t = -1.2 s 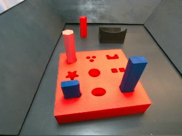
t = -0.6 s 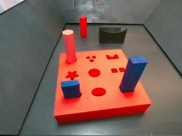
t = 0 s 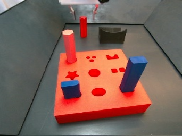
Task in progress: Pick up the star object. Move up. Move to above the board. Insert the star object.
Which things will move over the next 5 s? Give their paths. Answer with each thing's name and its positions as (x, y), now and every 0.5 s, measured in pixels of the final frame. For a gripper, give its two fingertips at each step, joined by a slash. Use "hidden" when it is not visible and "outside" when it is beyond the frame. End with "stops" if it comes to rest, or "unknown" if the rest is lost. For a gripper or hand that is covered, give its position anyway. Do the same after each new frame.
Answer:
red star peg: (83, 27) (83, 27) (83, 27) (84, 26) (85, 25) (85, 20) (83, 11) (81, 2) (80, 0) hidden hidden
gripper: (93, 20)/(77, 20) (93, 23)/(76, 24) (92, 25)/(77, 25) (89, 24)/(81, 25) (90, 22)/(82, 23) (90, 18)/(83, 18) (88, 7)/(81, 8) outside outside outside outside

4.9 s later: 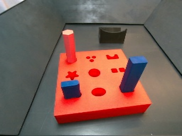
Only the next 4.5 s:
red star peg: hidden hidden hidden hidden (73, 12) (70, 15) (67, 27) (67, 45) (68, 60) (70, 62)
gripper: outside outside outside outside (84, 6)/(69, 5) (81, 10)/(66, 10) (78, 23)/(61, 23) (77, 46)/(62, 45) (77, 58)/(63, 57) (79, 58)/(65, 58)

